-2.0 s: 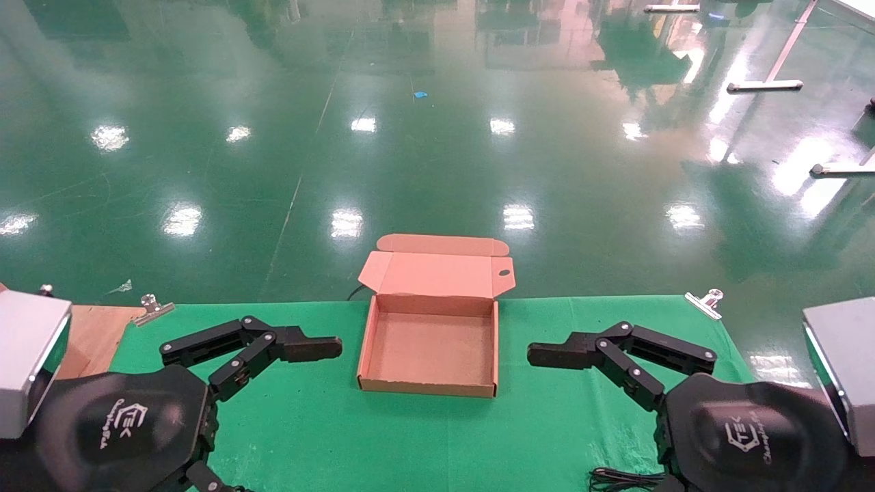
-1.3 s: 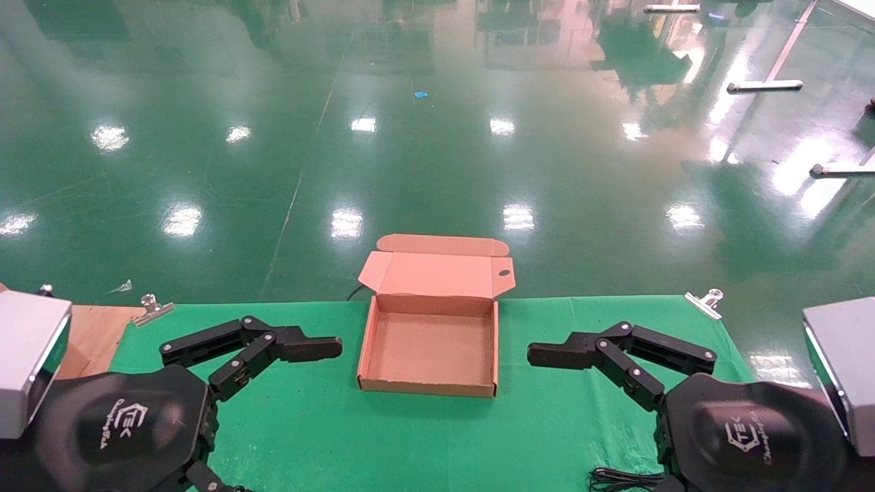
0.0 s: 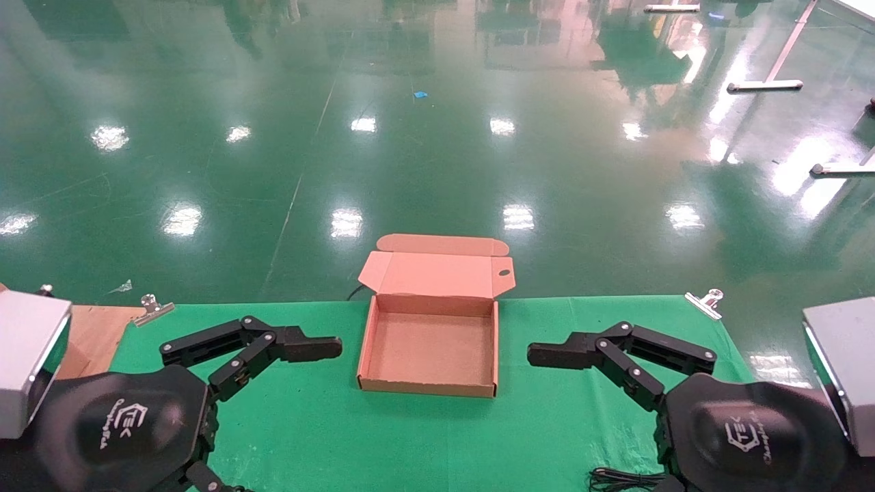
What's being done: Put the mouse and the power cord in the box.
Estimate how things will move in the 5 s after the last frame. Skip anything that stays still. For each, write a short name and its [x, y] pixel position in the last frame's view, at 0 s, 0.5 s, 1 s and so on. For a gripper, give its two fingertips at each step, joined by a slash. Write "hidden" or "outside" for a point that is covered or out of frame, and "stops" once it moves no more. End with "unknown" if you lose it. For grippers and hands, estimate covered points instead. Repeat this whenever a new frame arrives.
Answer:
black wired mouse: [634, 485] [634, 485] [634, 485] [634, 485] [634, 485] [634, 485] [634, 484] [633, 483] [632, 481] [638, 491] [655, 424]
black bundled power cord: [232, 489] [232, 489] [232, 489] [232, 489] [232, 489] [232, 489] [232, 489] [232, 489] hidden [198, 489] [235, 380]
robot's left gripper: [325, 487]/[327, 363] [321, 480]/[324, 358] [283, 465]/[293, 377] [216, 489]/[243, 421] outside/[218, 467] outside/[209, 481] outside/[200, 481] outside/[190, 490] outside outside/[180, 491] [209, 397]/[215, 384]
robot's right gripper: outside/[537, 391] outside/[539, 395] outside/[578, 439] outside/[635, 462] outside/[606, 470] outside/[604, 461] outside/[613, 457] outside/[624, 455] outside/[629, 467] [640, 491]/[634, 481] [615, 403]/[613, 398]

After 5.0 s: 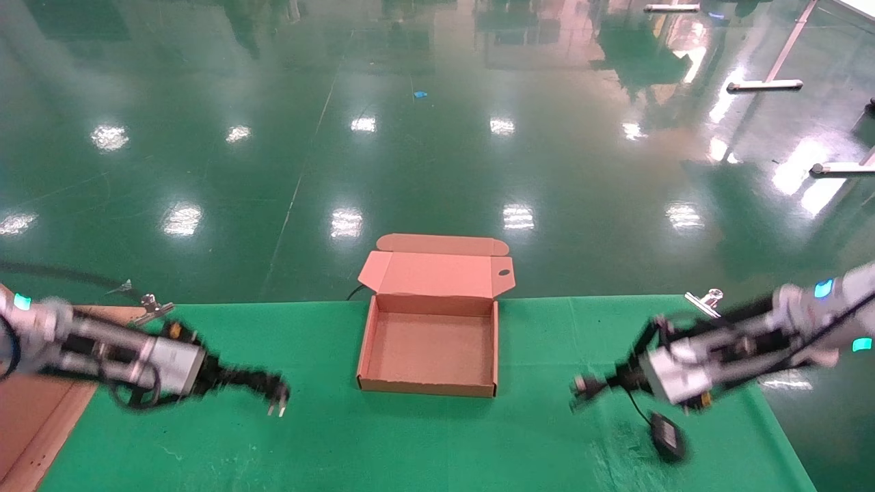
black wired mouse: [655, 424] [521, 290] [506, 250] [524, 260] [524, 301] [543, 295] [551, 303] [506, 309] [433, 309] [431, 326] [449, 348]
black bundled power cord: [235, 380] [301, 235] [346, 226] [405, 204] [432, 273] [431, 313] [420, 308] [409, 312] stops
robot's left gripper: [209, 397]/[215, 384] [266, 267]/[271, 254] [315, 226]/[319, 214] [384, 216]/[386, 205] [411, 269]/[414, 260] [418, 307]/[422, 298] [419, 314]/[424, 302] [407, 308]/[413, 281] [310, 293]/[310, 248] [257, 305]/[256, 256] [255, 305]/[255, 256]
robot's right gripper: [615, 403]/[613, 398] [547, 272]/[546, 267] [510, 200]/[509, 196] [517, 213]/[516, 208] [534, 248]/[533, 244] [550, 262]/[549, 258] [552, 268]/[551, 263] [511, 263]/[510, 259] [439, 271]/[437, 267] [424, 301]/[423, 297] [430, 308]/[428, 301]

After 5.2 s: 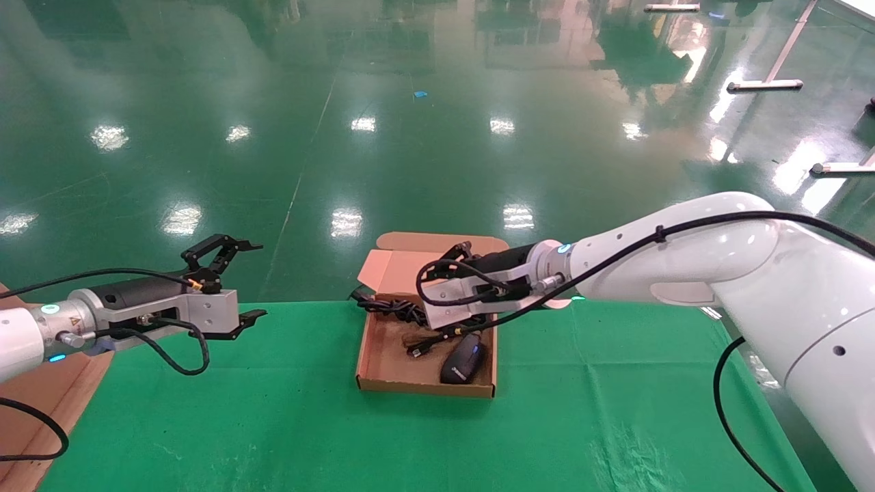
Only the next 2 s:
robot's left gripper: [258, 305]/[257, 256] [294, 307]/[284, 253] [329, 313]/[309, 251] [343, 343]/[323, 267] [334, 433]/[328, 327]
robot's right gripper: [429, 311]/[426, 300] [420, 343]/[419, 309] [425, 370]/[435, 310] [456, 398]/[472, 320] [515, 477]/[521, 365]

